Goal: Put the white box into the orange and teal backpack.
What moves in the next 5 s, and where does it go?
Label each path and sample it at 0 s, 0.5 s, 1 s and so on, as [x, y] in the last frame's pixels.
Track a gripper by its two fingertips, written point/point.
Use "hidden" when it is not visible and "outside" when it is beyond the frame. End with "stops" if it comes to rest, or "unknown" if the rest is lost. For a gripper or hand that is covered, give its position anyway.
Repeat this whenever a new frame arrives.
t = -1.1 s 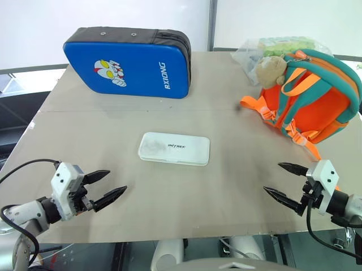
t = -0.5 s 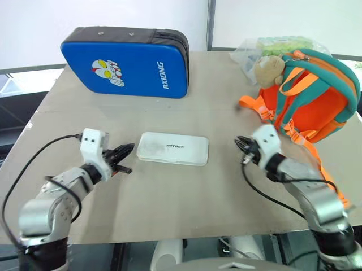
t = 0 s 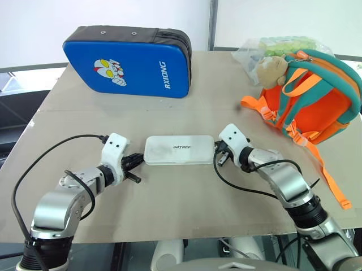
white plastic box: [179, 150] [201, 156] [200, 157] [192, 158] [193, 151] [185, 117] [183, 81] [212, 93] [240, 104] hidden hidden
orange and teal backpack: [311, 97] [311, 97] [311, 97] [311, 97] [310, 94] [301, 90] [286, 93] [276, 102] [265, 112] [274, 117] [267, 117]
tan plush keychain: [271, 72] [271, 72] [271, 72] [271, 72] [271, 70] [260, 66] [242, 74] [229, 94] [216, 115] [218, 117] [228, 105]
left gripper: [144, 155]/[145, 158] [166, 164]/[166, 167] [175, 159]/[171, 163] [186, 160]/[182, 165] [187, 154]/[185, 157] [182, 122]/[181, 126] [181, 88]/[180, 92] [206, 93]/[205, 97] [231, 99]/[230, 103] [244, 111]/[243, 114] [216, 84]/[215, 94]
right gripper: [215, 142]/[214, 145] [238, 149]/[236, 152] [232, 143]/[231, 146] [240, 139]/[233, 145] [288, 113]/[267, 125] [274, 85]/[262, 90] [241, 89]/[239, 86] [234, 105]/[232, 103] [227, 122]/[226, 120] [233, 128]/[231, 125] [236, 140]/[234, 138]

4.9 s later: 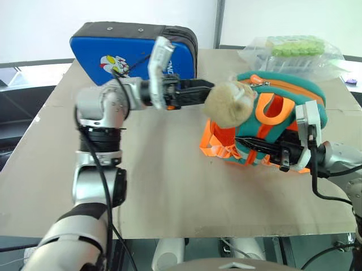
orange and teal backpack: [268, 117] [261, 117] [265, 113] [266, 114] [266, 115] [268, 115] [258, 104] [247, 92] [278, 80] [274, 88] [285, 101]
tan plush keychain: [229, 104] [225, 112] [218, 96] [224, 85] [229, 73] [236, 65] [204, 56] [180, 116] [205, 102] [203, 111] [219, 115]
left gripper: [215, 85]/[214, 95] [219, 80]/[219, 89] [242, 126]/[235, 129] [234, 103]/[231, 112] [227, 79]/[226, 96] [225, 64]/[225, 71] [192, 56]/[193, 61] [173, 119]/[174, 122] [198, 106]/[199, 109] [187, 117]/[191, 122] [162, 136]/[178, 149]
right gripper: [236, 140]/[235, 138] [232, 141]/[231, 139] [233, 134]/[231, 132] [234, 136]/[233, 134] [235, 138]/[234, 135] [237, 139]/[235, 137] [249, 107]/[247, 104] [273, 85]/[270, 87] [307, 68]/[305, 70] [286, 109]/[280, 114] [300, 134]/[280, 152]

